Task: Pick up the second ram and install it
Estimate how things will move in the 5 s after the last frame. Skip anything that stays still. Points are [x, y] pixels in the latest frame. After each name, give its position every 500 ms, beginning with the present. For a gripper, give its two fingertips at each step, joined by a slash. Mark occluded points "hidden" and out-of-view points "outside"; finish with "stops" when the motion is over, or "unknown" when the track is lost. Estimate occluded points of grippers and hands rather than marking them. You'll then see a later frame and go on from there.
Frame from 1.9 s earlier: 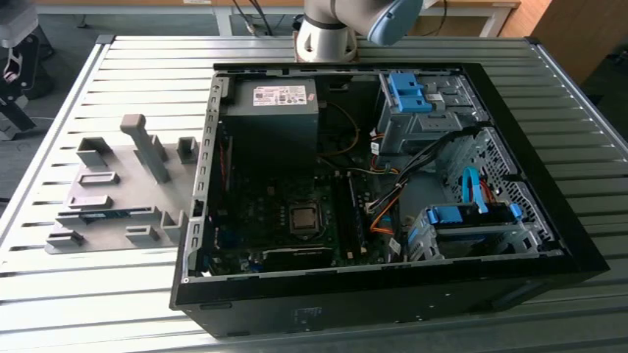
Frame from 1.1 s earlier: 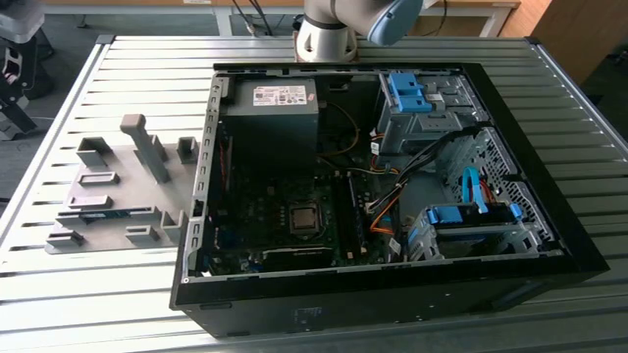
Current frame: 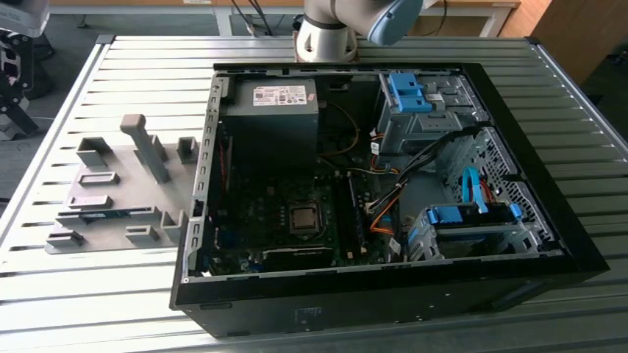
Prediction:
gripper: [28, 131]/[27, 131] [28, 132]/[28, 133] [28, 133]/[28, 134] [28, 134]/[28, 135] [28, 136]/[27, 136] [32, 132]/[24, 141] [37, 130]/[20, 152] [40, 131]/[22, 156] [42, 135]/[25, 160] [46, 138]/[29, 163] [50, 143]/[34, 168]

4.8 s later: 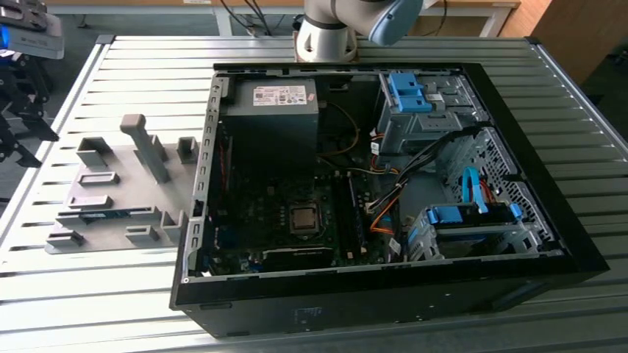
gripper: [49, 141]/[32, 166] [53, 146]/[37, 170] [57, 150]/[42, 175] [58, 152]/[43, 176] [59, 152]/[43, 176] [59, 153]/[44, 177] [60, 155]/[47, 179] [63, 158]/[51, 182] [67, 162]/[55, 186] [70, 167]/[58, 191] [71, 170]/[60, 193]

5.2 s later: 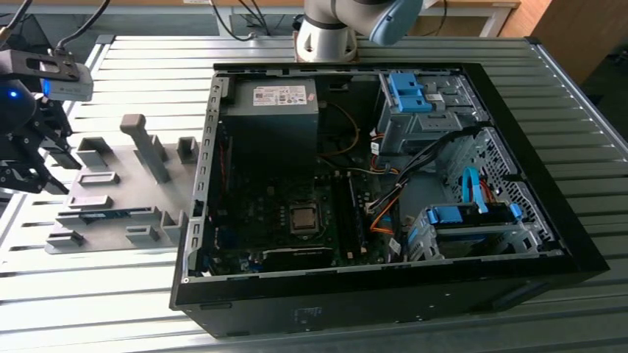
gripper: [71, 170]/[60, 193] [72, 170]/[60, 194] [73, 172]/[62, 195] [75, 173]/[63, 196] [78, 176]/[67, 200] [80, 183]/[69, 206] [86, 187]/[75, 211] [89, 191]/[80, 214] [92, 195]/[83, 218] [94, 199]/[85, 221] [95, 202]/[88, 220]

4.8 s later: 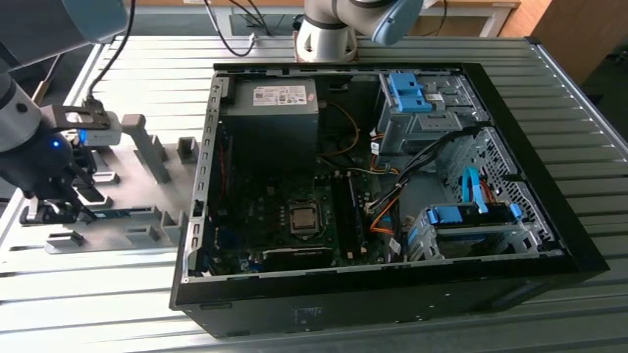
gripper: [95, 200]/[86, 222] [95, 203]/[88, 220] [95, 206]/[90, 219] [96, 207]/[91, 219] [97, 208]/[93, 221] [99, 210]/[95, 222] [99, 213]/[96, 220] stops

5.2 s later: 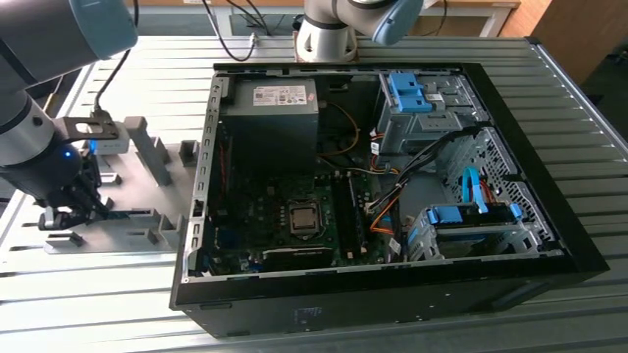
green RAM stick: [107, 216] [107, 215] [107, 215] [106, 214] [106, 213] [104, 212] [103, 210] [101, 209] [99, 207] stops
gripper: [99, 216]/[98, 218] [99, 216]/[98, 218] [99, 216]/[98, 218] [98, 216]/[98, 218] [97, 215]/[97, 217] [97, 215]/[96, 217] [95, 213]/[94, 215] [91, 208]/[90, 211] [87, 205]/[86, 207] stops

